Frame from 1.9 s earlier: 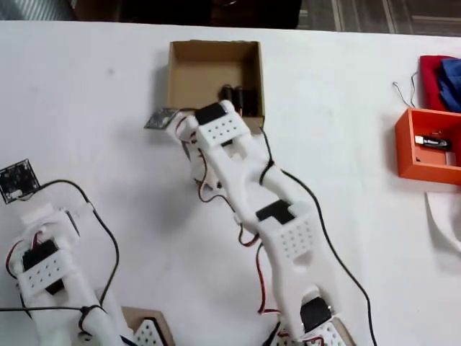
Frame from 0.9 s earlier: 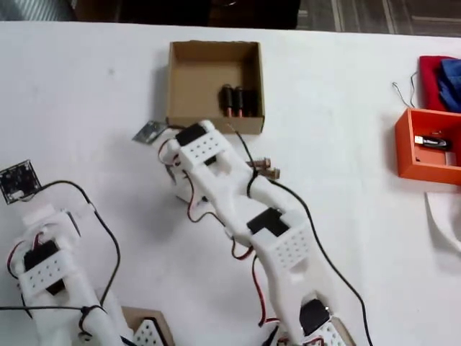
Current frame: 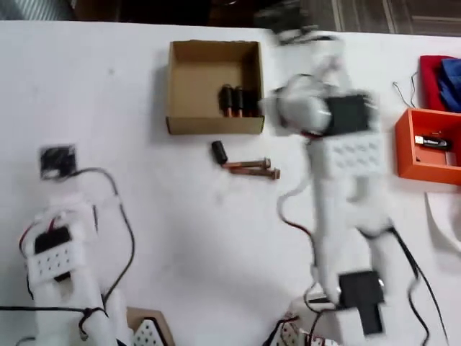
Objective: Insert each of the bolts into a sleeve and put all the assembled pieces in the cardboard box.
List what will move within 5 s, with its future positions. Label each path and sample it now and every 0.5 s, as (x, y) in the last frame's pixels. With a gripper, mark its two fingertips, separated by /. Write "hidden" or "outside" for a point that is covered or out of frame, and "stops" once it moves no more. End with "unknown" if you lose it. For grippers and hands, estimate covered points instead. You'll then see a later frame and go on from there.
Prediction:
copper bolt: (255, 172) (255, 172) (255, 172) (255, 172) (255, 172) (255, 172) hidden hidden hidden hidden (134, 213)
left gripper: (72, 213)/(82, 211) (189, 167)/(200, 182) (249, 164)/(254, 180) (258, 163)/(262, 182) (257, 164)/(262, 182) (258, 163)/(262, 179) (258, 165)/(261, 176) (259, 167)/(260, 174) (253, 163)/(256, 171) (192, 168)/(196, 174) (138, 192)/(145, 195)
right gripper: (293, 101)/(305, 99) (437, 148)/(447, 154) (452, 187)/(460, 195) (447, 194)/(455, 204) (444, 197)/(452, 206) (444, 197)/(452, 206) (444, 197)/(452, 206) (444, 197)/(452, 206) (444, 197)/(452, 206) (441, 194)/(449, 203) (425, 180)/(436, 187)

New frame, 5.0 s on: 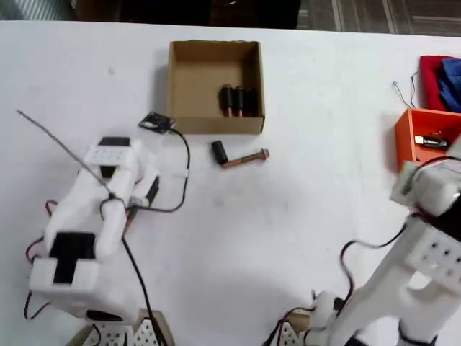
copper bolt: (134, 213) (138, 195) (137, 191) (138, 191) (148, 184) (139, 134) (139, 111) (164, 81) (206, 78) (214, 105) (224, 110)
black sleeve: hidden (325, 154) (306, 153) (305, 153) (305, 145) (293, 142) (276, 143) (241, 142) stops
left gripper: (138, 192)/(145, 195) (139, 177)/(147, 180) (138, 173)/(145, 176) (139, 174)/(146, 177) (149, 167)/(156, 169) (134, 128)/(146, 131) (131, 107)/(146, 110) (155, 71)/(171, 75) (197, 70)/(215, 76) (197, 90)/(215, 96) (210, 93)/(227, 98)
right gripper: (425, 180)/(436, 187) (335, 160)/(349, 160) (298, 156)/(313, 154) (297, 156)/(312, 154) (297, 147)/(313, 145) (283, 141)/(300, 138) (266, 142)/(284, 138) (230, 142)/(248, 134) stops

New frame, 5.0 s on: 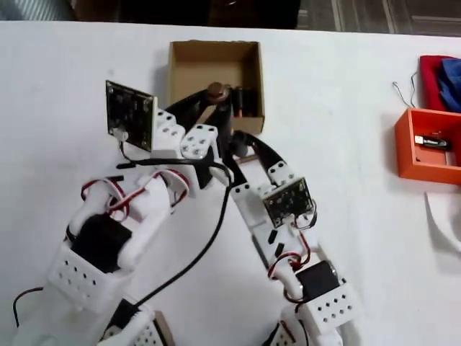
copper bolt: (224, 110) (230, 110) (235, 112) (239, 121) (241, 133) (252, 135) (246, 96) (240, 58) (229, 49) (210, 84) (206, 92)
black sleeve: (239, 143) (239, 143) (239, 143) hidden hidden (251, 144) (245, 104) (240, 64) (237, 40) hidden hidden
left gripper: (210, 93)/(227, 98) (218, 93)/(236, 99) (224, 95)/(241, 102) (231, 114)/(247, 120) (233, 130)/(248, 136) (212, 120)/(233, 130) (161, 155)/(179, 161) (110, 191)/(125, 192) (80, 214)/(93, 213) (81, 218)/(95, 217) (81, 218)/(95, 218)
right gripper: (229, 143)/(246, 135) (229, 143)/(246, 135) (229, 143)/(246, 135) (230, 143)/(247, 135) (232, 143)/(249, 136) (242, 140)/(260, 135) (238, 103)/(254, 99) (233, 67)/(248, 63) (224, 59)/(237, 56) (207, 94)/(219, 92) (204, 102)/(215, 99)

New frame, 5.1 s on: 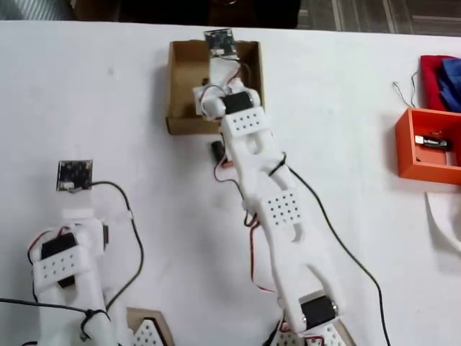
copper bolt: (206, 92) (208, 97) (209, 103) (209, 103) hidden (214, 107) (214, 107) hidden hidden hidden hidden
right gripper: (204, 102)/(215, 99) (205, 103)/(217, 102) (205, 105)/(217, 104) (205, 105)/(218, 104) (209, 100)/(223, 98) (217, 84)/(231, 82) (226, 86)/(241, 84) (220, 137)/(236, 131) (217, 151)/(232, 144) (216, 153)/(230, 146) (214, 154)/(227, 148)

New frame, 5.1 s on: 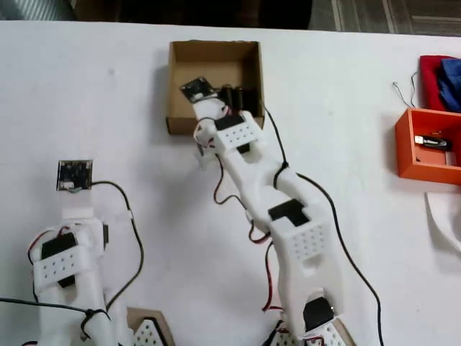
black sleeve: hidden hidden hidden (328, 149) (341, 164) (354, 180) (359, 186) stops
left gripper: (81, 218)/(95, 218) (81, 218)/(95, 218) (81, 218)/(95, 218) (117, 192)/(130, 198) (170, 174)/(182, 184) (222, 157)/(234, 170) (245, 152)/(256, 166) (248, 154)/(258, 168) (251, 155)/(259, 167) (252, 155)/(256, 161) (251, 154)/(255, 161)
right gripper: (214, 154)/(227, 149) (215, 149)/(225, 144) (226, 143)/(238, 138) (321, 150)/(336, 149) (333, 163)/(349, 165) (345, 177)/(362, 180) (349, 182)/(367, 187) stops

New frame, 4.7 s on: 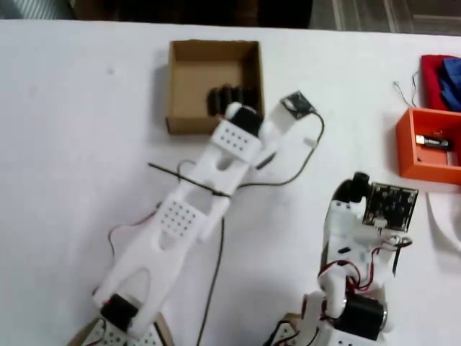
copper bolt: hidden hidden hidden hidden hidden hidden (145, 121) (122, 132) (178, 108) (232, 103) (261, 105)
black sleeve: (359, 186) (359, 186) (359, 186) (359, 186) (359, 186) (357, 189) (319, 165) (278, 150) (268, 147) stops
left gripper: (250, 155)/(254, 161) (251, 154)/(256, 160) (233, 168)/(240, 178) (218, 180)/(228, 192) (219, 180)/(225, 188) (211, 159)/(217, 165) (151, 125)/(165, 129) (113, 130)/(129, 132) (161, 97)/(178, 102) (216, 87)/(233, 94) (246, 86)/(264, 94)
right gripper: (349, 182)/(367, 187) (349, 182)/(367, 187) (349, 182)/(367, 187) (349, 182)/(367, 187) (349, 182)/(367, 187) (347, 185)/(365, 190) (309, 161)/(327, 160) (268, 148)/(286, 144) (258, 145)/(276, 140) stops

